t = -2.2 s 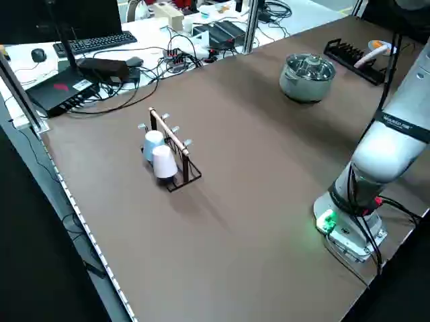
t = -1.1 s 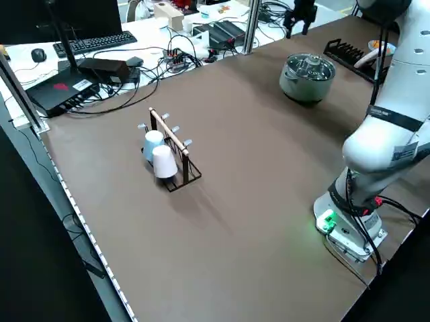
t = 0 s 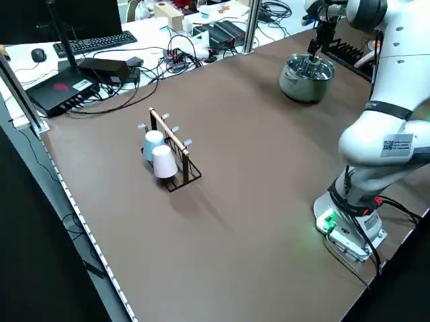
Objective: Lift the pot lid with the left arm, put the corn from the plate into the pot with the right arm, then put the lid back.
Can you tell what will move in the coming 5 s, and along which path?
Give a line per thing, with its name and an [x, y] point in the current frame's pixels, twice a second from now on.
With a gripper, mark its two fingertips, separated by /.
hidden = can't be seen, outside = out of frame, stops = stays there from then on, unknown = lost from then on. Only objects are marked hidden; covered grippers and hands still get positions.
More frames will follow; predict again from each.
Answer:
glass pot lid: [311, 66] [311, 66] [311, 65] [295, 60] [269, 54] [253, 53] [248, 59] [243, 65] [243, 65] [244, 64] [250, 60]
orange corn cob: hidden hidden hidden hidden hidden hidden hidden [338, 48] [322, 60] [309, 70] [308, 72]
left gripper: [311, 59]/[320, 55] [312, 61]/[316, 58] [312, 60]/[316, 57] [296, 56]/[300, 52] [269, 49]/[273, 46] [252, 48]/[256, 45] [246, 54]/[250, 51] [241, 60]/[245, 56] [241, 60]/[245, 56] [242, 59]/[246, 56] [249, 55]/[253, 51]
right gripper: outside outside outside outside outside outside outside [336, 52]/[340, 46] [320, 64]/[325, 58] [307, 73]/[312, 68] [305, 74]/[312, 71]

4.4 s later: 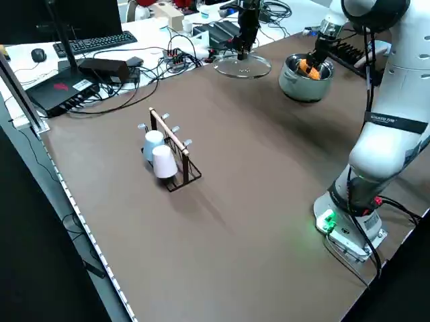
glass pot lid: [243, 65] [249, 61] [255, 56] [263, 52] [277, 49] [289, 49] [299, 52] [306, 57] [312, 62] stops
left gripper: [241, 60]/[245, 56] [247, 55]/[251, 52] [254, 51]/[258, 48] [262, 47]/[266, 44] [275, 44]/[279, 41] [287, 45]/[291, 42] [298, 48]/[302, 45] [306, 54]/[309, 50] [313, 60]/[316, 56] [311, 60]/[315, 56] [310, 61]/[314, 57]

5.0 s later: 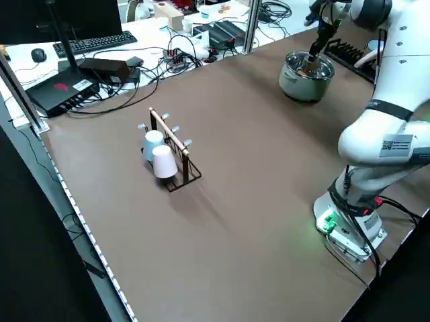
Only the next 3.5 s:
left gripper: [310, 61]/[314, 57] [309, 60]/[315, 56] [309, 59]/[317, 55] [295, 47]/[306, 43] [272, 27]/[288, 24] outside outside outside

